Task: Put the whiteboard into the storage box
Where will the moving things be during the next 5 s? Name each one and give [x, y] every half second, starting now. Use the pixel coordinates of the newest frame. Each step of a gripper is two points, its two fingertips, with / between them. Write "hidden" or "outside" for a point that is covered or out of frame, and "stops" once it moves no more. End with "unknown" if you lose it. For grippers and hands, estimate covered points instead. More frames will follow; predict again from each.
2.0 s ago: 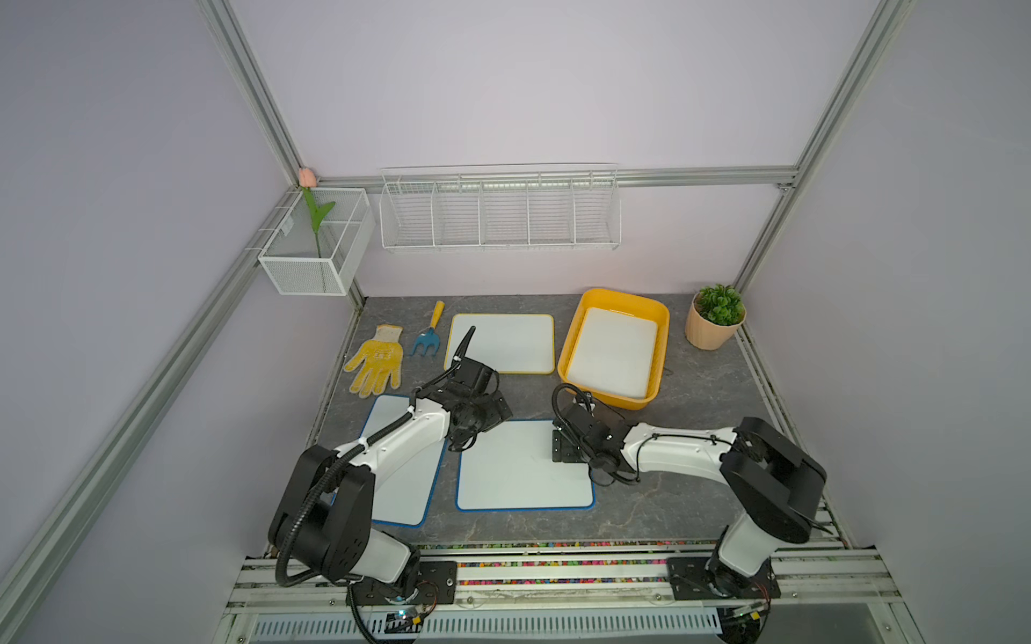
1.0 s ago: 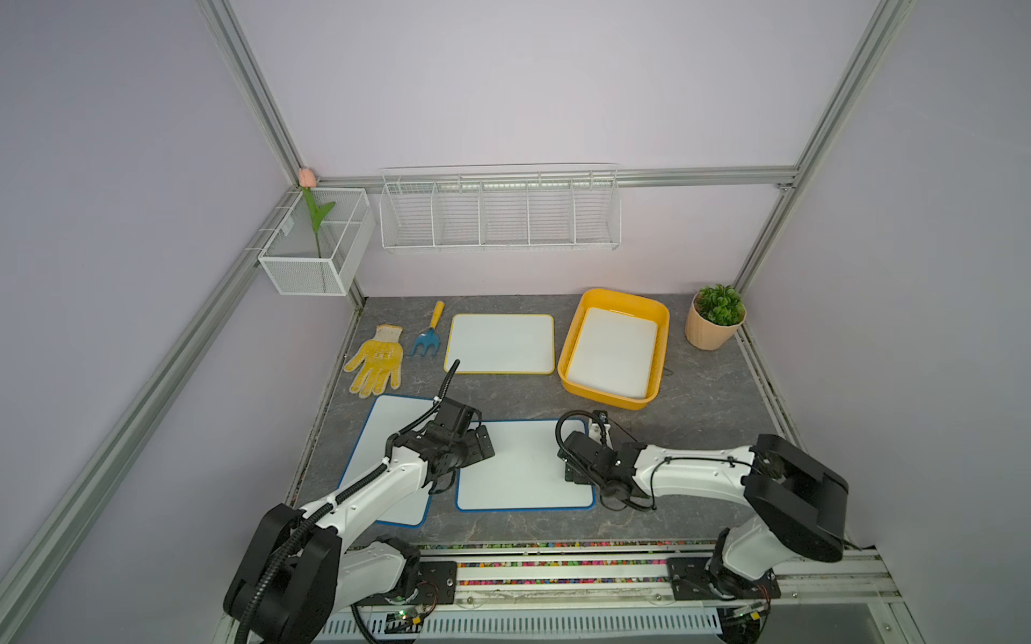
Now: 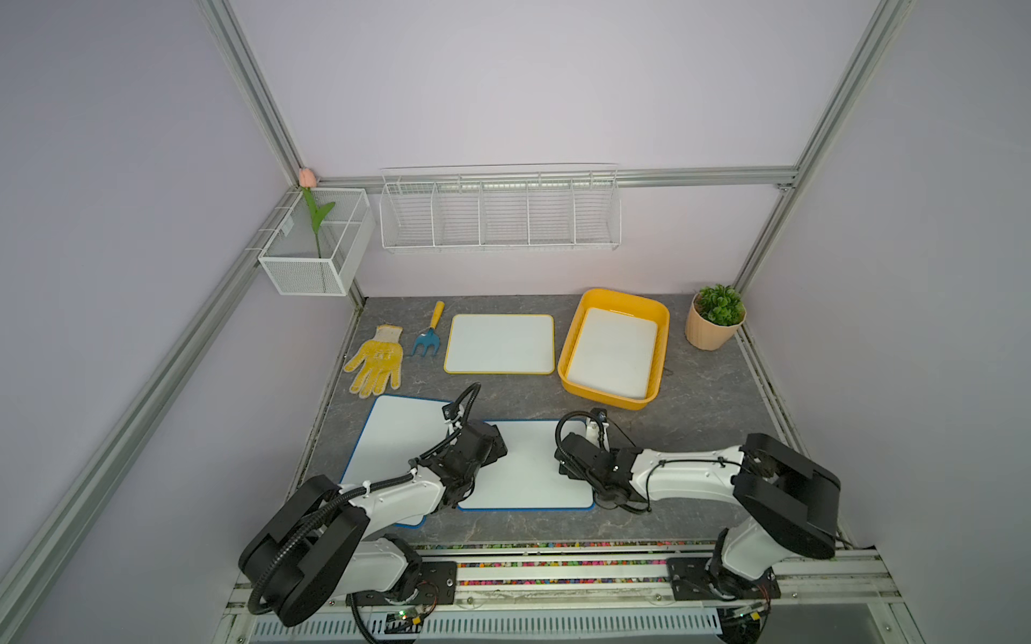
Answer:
robot's left gripper: [459, 447]/[495, 432] [465, 443]/[501, 428] [465, 456]/[501, 440] [468, 465]/[500, 443] [470, 451]/[499, 425] [497, 426]/[520, 399] [480, 424]/[506, 399] [447, 454]/[483, 432] [441, 470]/[478, 450] [450, 458]/[488, 444] [457, 454]/[495, 443]
robot's right gripper: [566, 451]/[601, 455] [559, 448]/[593, 453] [561, 444]/[594, 450] [563, 435]/[595, 443] [565, 429]/[597, 439] [551, 431]/[581, 440] [548, 433]/[577, 443] [553, 436]/[584, 444] [553, 440]/[586, 445] stops

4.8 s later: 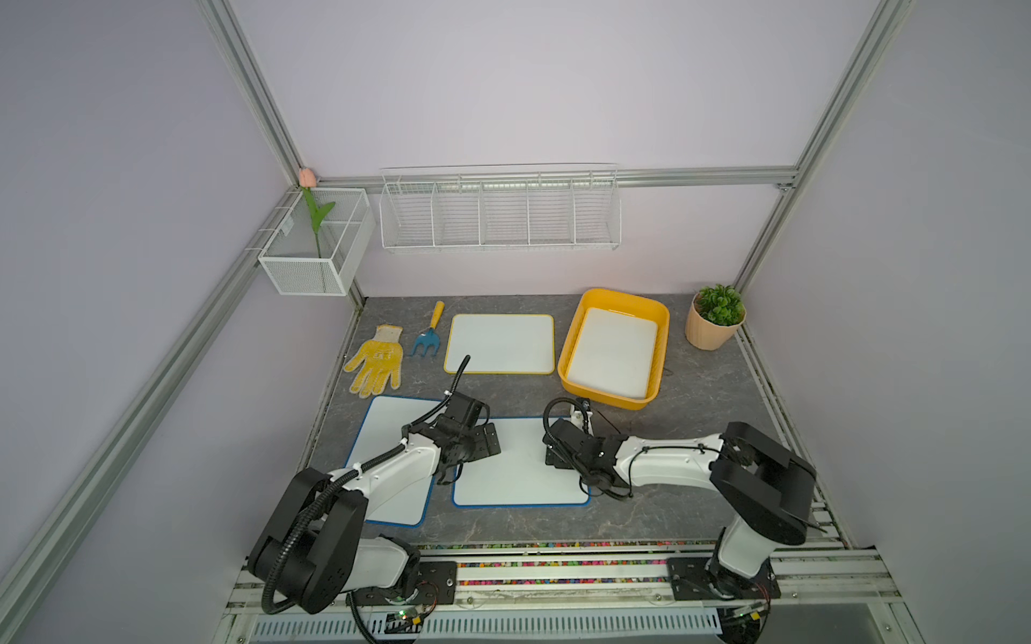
robot's left gripper: [456, 455]/[494, 443] [461, 449]/[498, 437] [471, 448]/[506, 434] [473, 448]/[508, 436] [468, 451]/[506, 441] [465, 449]/[504, 441] [473, 442]/[512, 434] [493, 463]/[529, 446] [495, 447]/[527, 426] [463, 466]/[500, 446] [452, 490]/[490, 470]
robot's right gripper: [552, 444]/[586, 446] [553, 444]/[587, 444] [563, 439]/[597, 438] [568, 442]/[602, 440] [589, 455]/[624, 455] [568, 449]/[603, 452] [564, 447]/[599, 449] [569, 440]/[603, 443] [557, 439]/[590, 442] [559, 445]/[592, 447] [560, 448]/[594, 448]

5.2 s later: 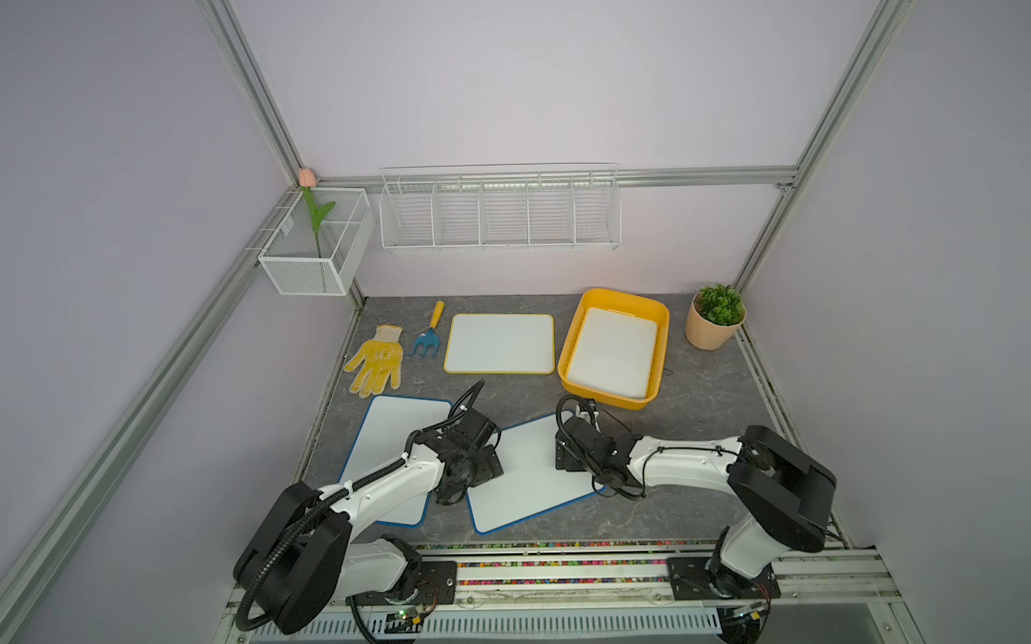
blue-framed whiteboard: [535, 472] [535, 472] [533, 473] [522, 473] [519, 475] [519, 475] [519, 475] [519, 475] [512, 472] [509, 472] [525, 457]
robot's left gripper: [454, 487]/[493, 469] [462, 478]/[500, 463] [468, 481]/[505, 460] [491, 440]/[518, 413] [476, 433]/[511, 413] [485, 397]/[526, 397] [485, 418]/[522, 427] [488, 426]/[524, 436] stops
robot's right gripper: [560, 448]/[594, 448] [555, 446]/[588, 443] [556, 442]/[589, 438] [543, 440]/[576, 437] [550, 443]/[583, 443] [576, 437]/[608, 451] [566, 457]/[595, 481] [559, 473]/[587, 498] [545, 460]/[570, 486] [546, 437]/[573, 458] [542, 409]/[572, 423]

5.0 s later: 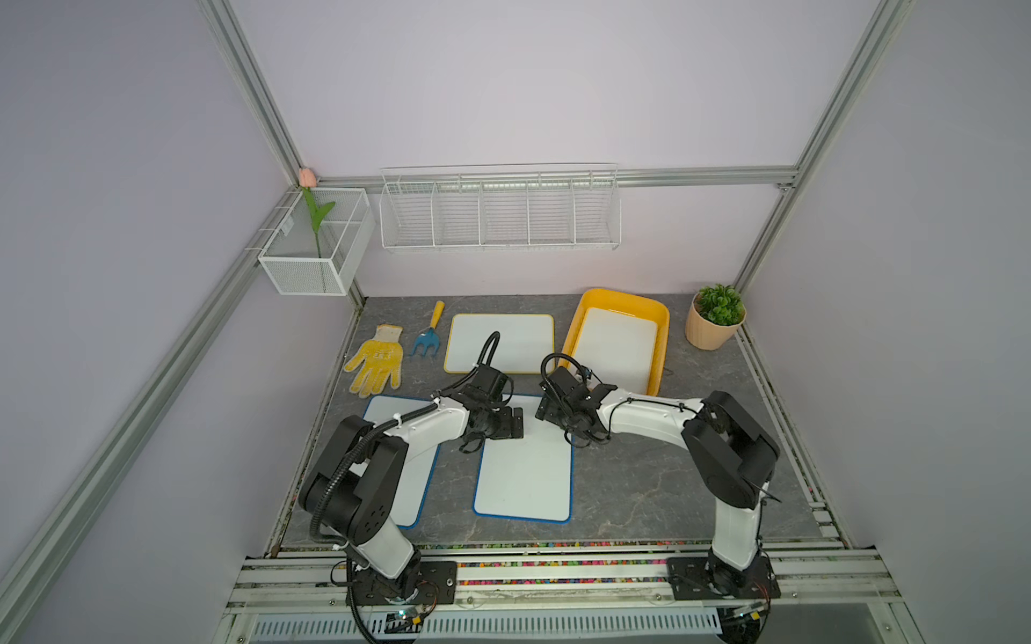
robot's left gripper: [486, 432]/[522, 429] [481, 453]/[518, 447] [480, 451]/[517, 439] [476, 458]/[513, 441] [481, 462]/[518, 443] [486, 460]/[522, 440] [492, 461]/[523, 436] [501, 433]/[525, 404] [465, 463]/[499, 438] [468, 468]/[501, 446] [467, 469]/[501, 448]
robot's right gripper: [542, 409]/[572, 423] [529, 407]/[560, 411] [526, 399]/[559, 394] [560, 447]/[593, 438] [551, 448]/[584, 440] [541, 446]/[573, 439] [544, 443]/[577, 437] [533, 445]/[565, 439] [533, 445]/[565, 439] [526, 448]/[558, 440] [524, 451]/[555, 439]

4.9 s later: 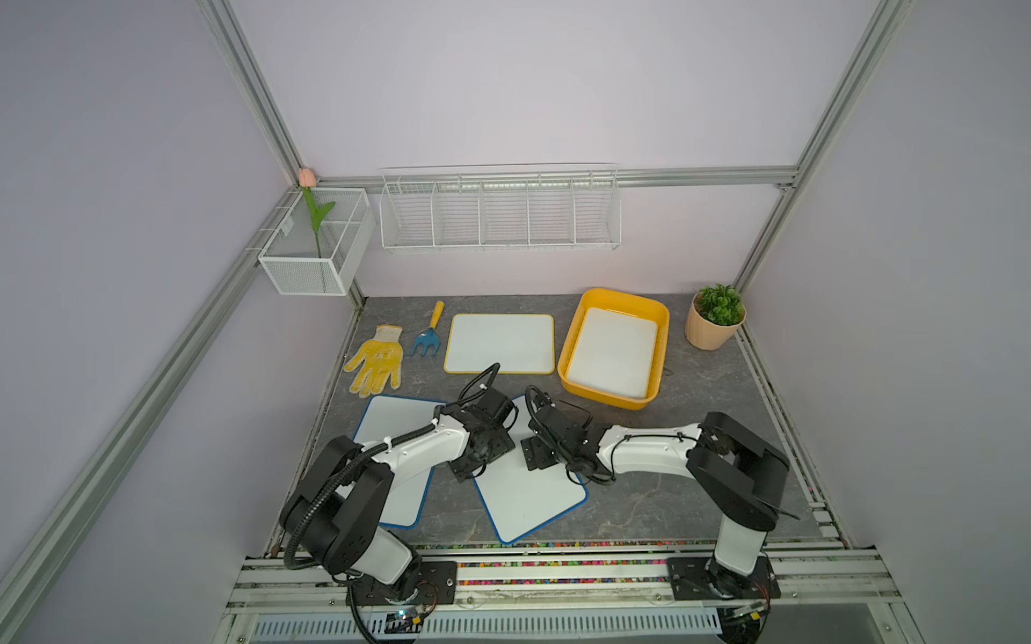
blue-framed whiteboard: [524, 469] [522, 465] [521, 465] [517, 468] [509, 471] [524, 465] [529, 462] [530, 462] [530, 461] [535, 455] [548, 440]
robot's left gripper: [467, 469]/[501, 448] [467, 470]/[501, 449] [467, 470]/[500, 450] [462, 464]/[494, 444] [478, 432]/[506, 412] [493, 428]/[520, 409] [498, 429]/[524, 411] [501, 432]/[528, 414] [499, 437]/[527, 419] [480, 453]/[510, 434] [458, 424]/[498, 409]
robot's right gripper: [524, 450]/[555, 439] [523, 448]/[553, 436] [525, 435]/[552, 434] [527, 437]/[553, 445] [532, 458]/[558, 473] [546, 451]/[572, 467] [543, 432]/[564, 450] [547, 438]/[558, 448] [555, 442]/[560, 446] [554, 437]/[555, 438] [571, 417]/[572, 418]

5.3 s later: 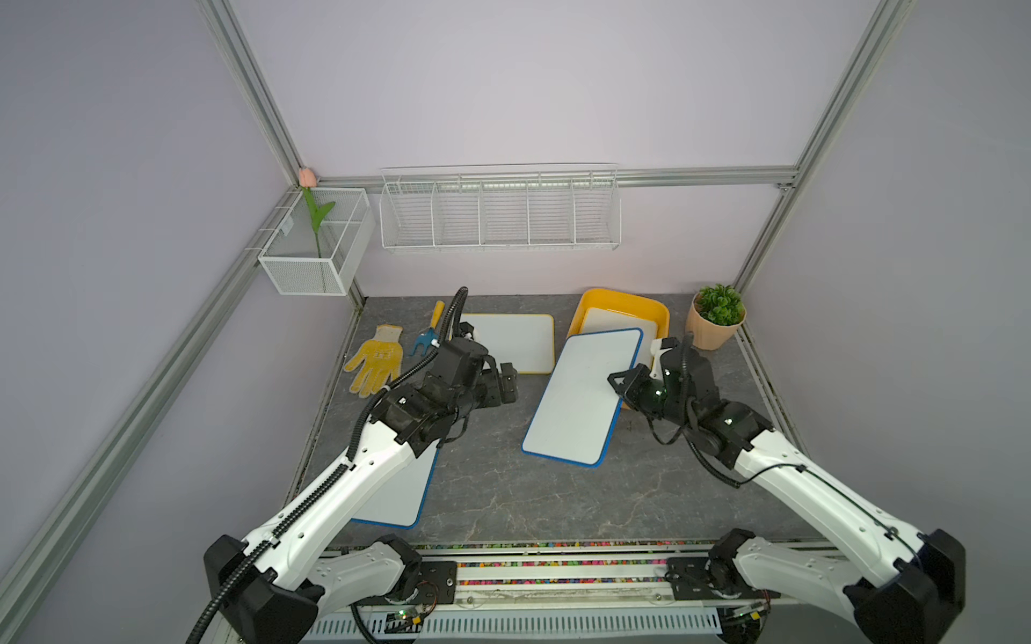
blue-framed whiteboard: [583, 396] [625, 341] [623, 308] [619, 313] [617, 314] [619, 321] [619, 329] [616, 338] [611, 347] stops
robot's left gripper: [470, 379]/[514, 374] [475, 364]/[520, 372] [480, 371]/[524, 383] [488, 374]/[530, 386] [479, 367]/[521, 376] [478, 370]/[520, 379] [478, 372]/[520, 380] [477, 375]/[519, 383] [475, 374]/[518, 381] [459, 382]/[503, 384] [409, 396]/[454, 383]
robot's right gripper: [611, 376]/[611, 377] [656, 323]/[657, 324] [651, 292]/[652, 292] [645, 298]/[646, 299] [642, 295]/[643, 297] [645, 310]/[645, 312] [642, 317]/[643, 318] [640, 326]/[641, 328] [634, 324]/[645, 343] [634, 329]/[657, 348] [649, 335]/[680, 350]

